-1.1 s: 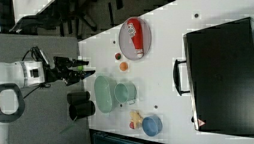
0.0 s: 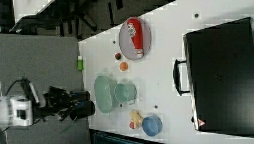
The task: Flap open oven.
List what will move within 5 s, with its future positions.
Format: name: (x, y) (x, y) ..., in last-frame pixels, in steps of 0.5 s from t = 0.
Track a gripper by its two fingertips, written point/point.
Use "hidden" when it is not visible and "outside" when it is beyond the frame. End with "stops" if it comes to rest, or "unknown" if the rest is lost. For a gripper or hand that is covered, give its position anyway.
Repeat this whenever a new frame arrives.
oven door with black handle: (188, 78) (188, 78) (188, 78) (188, 78) (188, 78) (188, 78) (184, 77) (181, 77) stops
black robot gripper: (86, 94)/(84, 103) (107, 95)/(108, 101) (129, 94)/(133, 97) (159, 85)/(159, 88) (178, 80)/(175, 83) (185, 79)/(180, 81) (179, 78)/(175, 80) (173, 77)/(170, 78) (171, 78)/(168, 79) (172, 81)/(170, 82) (171, 78)/(169, 79)

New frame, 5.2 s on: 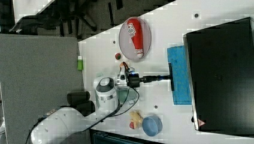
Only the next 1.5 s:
black robot gripper: (171, 77)/(169, 78) (140, 77)/(139, 79) (108, 77)/(110, 81) (91, 77)/(93, 82)

